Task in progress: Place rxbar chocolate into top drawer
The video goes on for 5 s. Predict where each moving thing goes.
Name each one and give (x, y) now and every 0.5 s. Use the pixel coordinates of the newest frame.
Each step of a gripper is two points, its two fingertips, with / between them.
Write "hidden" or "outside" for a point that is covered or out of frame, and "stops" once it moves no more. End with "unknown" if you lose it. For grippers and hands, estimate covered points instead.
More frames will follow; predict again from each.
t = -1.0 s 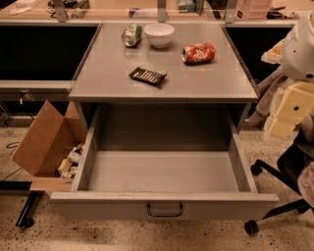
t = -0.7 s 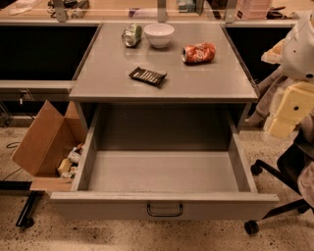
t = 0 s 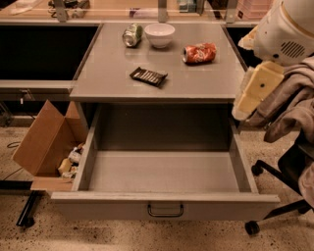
black chocolate RXBAR: (148, 77) (148, 77) (148, 77) (148, 77) (148, 77) (148, 77) (148, 77) (148, 77) (148, 77) (153, 73) (159, 67)
robot gripper: (238, 117)/(236, 103) (210, 109)/(210, 98) (195, 109)/(195, 98) (178, 101)/(179, 90) (160, 93)/(162, 83) (146, 92)/(149, 81) (139, 92)/(143, 80) (139, 87)/(142, 76) (141, 79)/(144, 73) (147, 75)/(150, 69) (154, 70)/(157, 63)

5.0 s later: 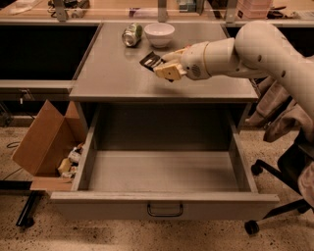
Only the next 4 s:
black chocolate RXBAR: (159, 67) (159, 73) (158, 91) (170, 121) (182, 146) (186, 152) (184, 156) (183, 160) (183, 162)
robot gripper: (154, 70)/(157, 63) (153, 77)/(156, 69) (152, 96)/(155, 86) (162, 125)/(165, 116) (174, 149)/(176, 141) (178, 155)/(180, 147) (178, 159)/(180, 151) (175, 164)/(175, 152) (173, 168)/(176, 152)

